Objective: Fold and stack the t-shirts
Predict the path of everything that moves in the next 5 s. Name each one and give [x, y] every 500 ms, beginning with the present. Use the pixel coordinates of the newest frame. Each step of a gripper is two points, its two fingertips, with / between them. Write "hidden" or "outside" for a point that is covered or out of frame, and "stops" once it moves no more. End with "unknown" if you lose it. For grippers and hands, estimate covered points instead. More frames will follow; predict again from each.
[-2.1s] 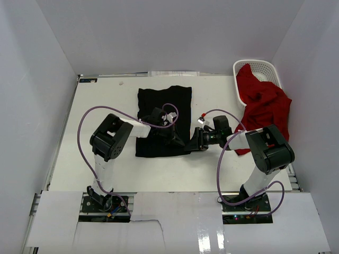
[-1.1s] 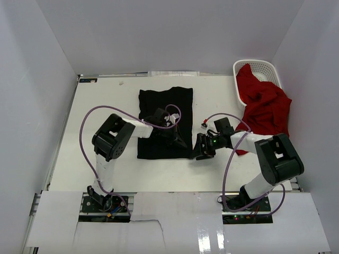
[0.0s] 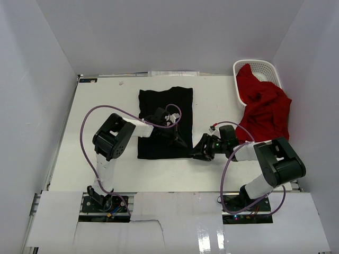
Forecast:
black t-shirt with blue star: [165, 124] [165, 124] [166, 124] [167, 125] [167, 125] [167, 125] [167, 126] [167, 134] [170, 140] [170, 136] [170, 128]
robot's left gripper: [186, 147]/[186, 147] [186, 147]/[186, 147] [181, 144]/[187, 141] [141, 158]/[148, 150] [139, 165]/[145, 157] [142, 160]/[146, 153] [144, 156]/[144, 156] [143, 167]/[143, 167] [143, 175]/[143, 175] [142, 161]/[142, 161] [142, 136]/[142, 136]
robot's right gripper: [189, 153]/[193, 156] [190, 152]/[191, 153] [193, 155]/[193, 155] [194, 155]/[194, 155] [194, 154]/[194, 154] [194, 154]/[194, 154] [195, 154]/[195, 154] [198, 161]/[198, 161] [201, 173]/[201, 173] [197, 160]/[197, 160] [194, 141]/[194, 141]

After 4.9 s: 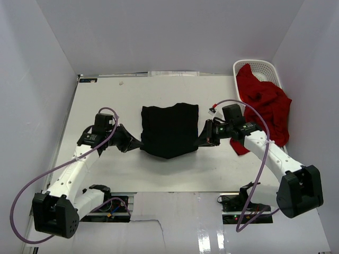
black t-shirt with blue star: [170, 130] [170, 124] [169, 122] [170, 118] [171, 111] [172, 103] [172, 104] [171, 127] [173, 165] [172, 164] [171, 160]
robot's left gripper: [143, 144]/[143, 144] [143, 122]/[143, 122] [146, 111]/[146, 111] [148, 104]/[148, 104] [149, 94]/[149, 94] [152, 89]/[152, 89] [154, 98]/[154, 98] [155, 126]/[155, 126] [147, 161]/[147, 161] [146, 155]/[146, 155] [144, 137]/[144, 137]
robot's right gripper: [193, 145]/[193, 145] [195, 125]/[195, 125] [193, 115]/[193, 115] [194, 108]/[194, 108] [195, 100]/[195, 100] [196, 95]/[196, 95] [194, 103]/[194, 103] [190, 130]/[190, 130] [198, 159]/[198, 159] [197, 152]/[197, 152] [194, 136]/[194, 136]

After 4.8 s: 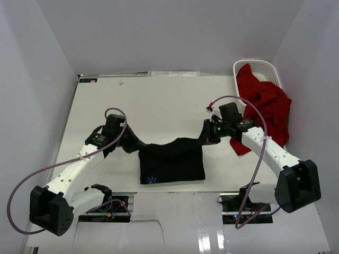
black t-shirt with blue star: [172, 162] [171, 159] [171, 157] [171, 156] stops
robot's left gripper: [145, 145]/[145, 145] [144, 137]/[144, 137] [144, 139]/[144, 139] [142, 140]/[145, 138] [138, 110]/[145, 105] [158, 133]/[158, 133] [171, 143]/[171, 143] [163, 166]/[163, 166] [162, 166]/[162, 166] [162, 167]/[162, 167] [160, 137]/[165, 137]
robot's right gripper: [196, 144]/[196, 144] [193, 137]/[193, 137] [195, 136]/[195, 136] [196, 135]/[197, 135] [194, 120]/[199, 121] [182, 136]/[182, 136] [173, 143]/[173, 143] [166, 147]/[166, 147] [160, 145]/[160, 145] [158, 124]/[158, 124] [164, 107]/[164, 107]

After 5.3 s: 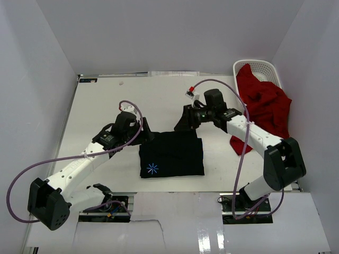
black t-shirt with blue star: [172, 153] [172, 153] [172, 153] [172, 152] [146, 134] [123, 110] [114, 103] [106, 96] [101, 92] stops
robot's left gripper: [141, 139]/[154, 136] [128, 156]/[144, 152] [137, 154]/[150, 151] [146, 150]/[146, 150] [122, 126]/[122, 126] [100, 104]/[100, 104] [86, 92]/[86, 92] [77, 87]/[79, 86] [69, 86]/[80, 78] [66, 83]/[81, 73] [89, 119]/[103, 110]
robot's right gripper: [174, 128]/[177, 127] [185, 139]/[189, 137] [187, 146]/[191, 144] [187, 146]/[191, 144] [187, 147]/[191, 145] [187, 149]/[191, 147] [188, 149]/[192, 147] [186, 144]/[190, 143] [185, 144]/[189, 143] [185, 143]/[190, 140] [185, 142]/[192, 137]

